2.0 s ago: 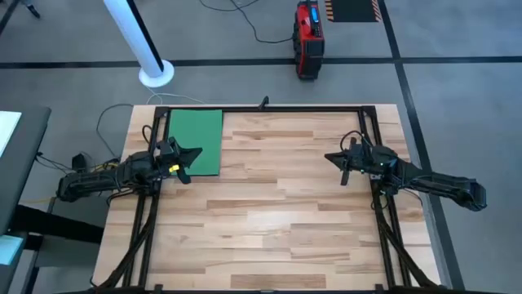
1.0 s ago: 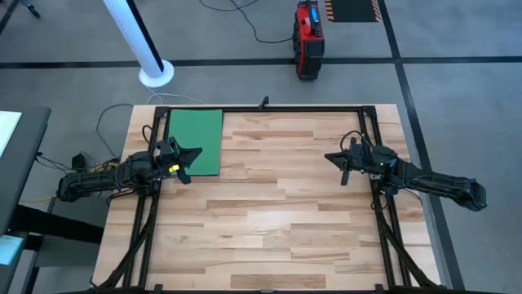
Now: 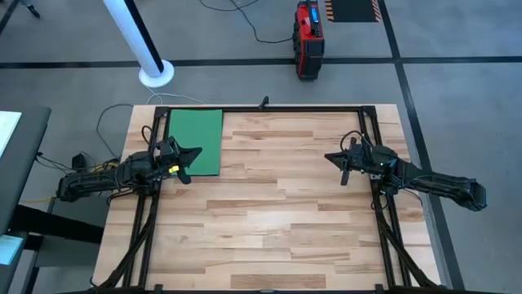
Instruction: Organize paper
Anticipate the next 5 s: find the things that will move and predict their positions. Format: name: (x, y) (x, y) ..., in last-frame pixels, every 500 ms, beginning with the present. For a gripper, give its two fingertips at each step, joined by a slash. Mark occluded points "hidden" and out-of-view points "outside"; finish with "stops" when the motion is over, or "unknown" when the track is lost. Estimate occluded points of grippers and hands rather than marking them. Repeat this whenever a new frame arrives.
left gripper: (202, 148)/(202, 149) (201, 148)/(201, 149) (204, 152)/(204, 154) (207, 151)/(207, 153) (211, 153)/(211, 154) (220, 160)/(220, 161) (221, 162)/(221, 164) (221, 165)/(221, 166) (221, 168)/(221, 169) (219, 170)/(219, 172) (216, 166)/(216, 175)
right gripper: (325, 154)/(325, 156) (325, 154)/(325, 156) (325, 152)/(325, 154) (326, 151)/(326, 152) (325, 150)/(325, 152) (320, 153)/(320, 154) (314, 152)/(313, 154) (308, 151)/(307, 154) (304, 149)/(303, 153) (304, 145)/(304, 149) (305, 143)/(304, 148)

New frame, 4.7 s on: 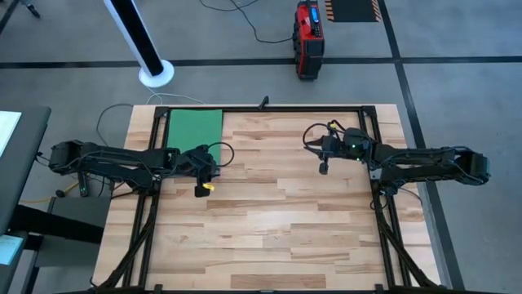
green paper sheet: (195, 142) (195, 142) (195, 142) (195, 142) (195, 142) (203, 157) (209, 174) (211, 191) (213, 204) (213, 213) (216, 220)
left gripper: (219, 171)/(219, 173) (215, 163)/(214, 177) (211, 161)/(210, 178) (207, 161)/(207, 179) (204, 160)/(204, 180) (205, 174)/(204, 184) (204, 191)/(203, 194) (201, 208)/(200, 212) (201, 221)/(200, 224) (202, 231)/(200, 234) (204, 237)/(203, 240)

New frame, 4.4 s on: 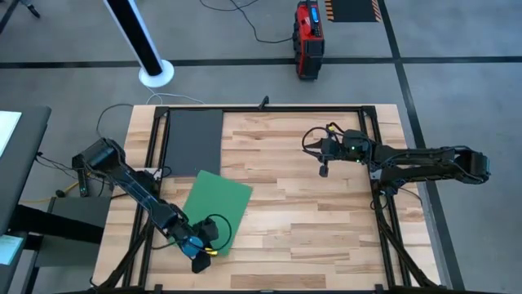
green paper sheet: (213, 212) (215, 219) (217, 226) (219, 229) (221, 225) (221, 224) (222, 224) (218, 229) (211, 234) (202, 236) (197, 238)
left gripper: (201, 229)/(200, 233) (204, 236)/(202, 239) (206, 242)/(205, 245) (209, 237)/(209, 243) (213, 217)/(217, 228) (212, 207)/(221, 221) (211, 207)/(220, 222) (206, 213)/(215, 227) (199, 218)/(208, 231) (190, 220)/(200, 233) (184, 222)/(195, 236)

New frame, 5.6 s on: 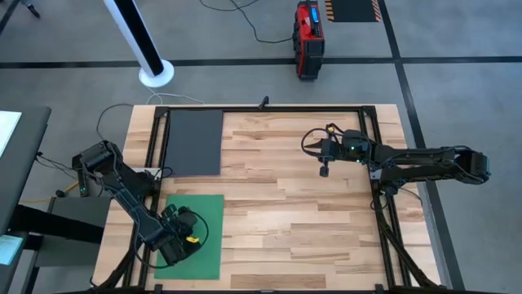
left gripper: (179, 220)/(190, 234) (187, 214)/(198, 228) (196, 208)/(206, 222) (206, 206)/(215, 221) (207, 194)/(215, 209) (202, 173)/(211, 189) (202, 168)/(212, 184) (204, 167)/(213, 183) (206, 167)/(214, 183) stops

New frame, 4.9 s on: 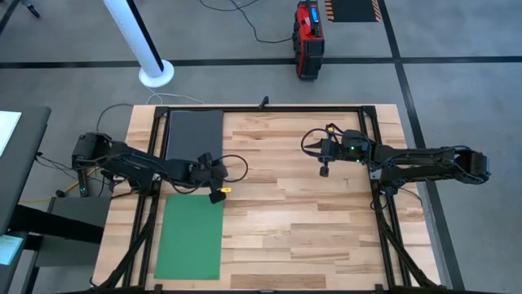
dark gray paper sheet: (194, 142) (194, 142) (195, 141) (195, 140) (197, 140) (206, 151) (220, 166) (226, 171) (231, 173) (235, 173) (238, 170)
left gripper: (209, 167)/(216, 184) (208, 169)/(216, 185) (207, 169)/(214, 183) (207, 167)/(214, 179) (210, 168)/(214, 175) (220, 177)/(222, 181) (234, 191)/(236, 194) (240, 195)/(241, 198) (244, 197)/(245, 199) (247, 196)/(249, 198) (250, 193)/(252, 195)

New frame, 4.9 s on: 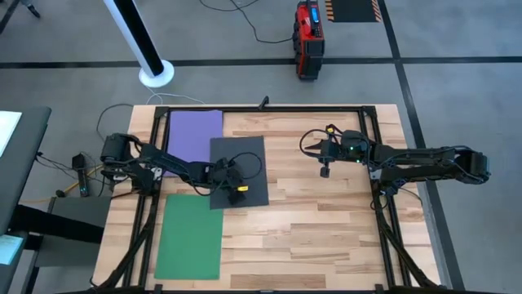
dark gray paper sheet: (238, 172) (240, 159) (243, 158) (247, 158) (251, 157) (255, 154) stops
left gripper: (250, 195)/(251, 198) (252, 182)/(254, 185) (254, 180)/(255, 183) (257, 179)/(259, 182) (260, 178)/(262, 181) (262, 172)/(265, 176) (259, 162)/(265, 170) (253, 152)/(262, 166) (234, 158)/(239, 174) (216, 163)/(217, 181) (211, 164)/(212, 183)

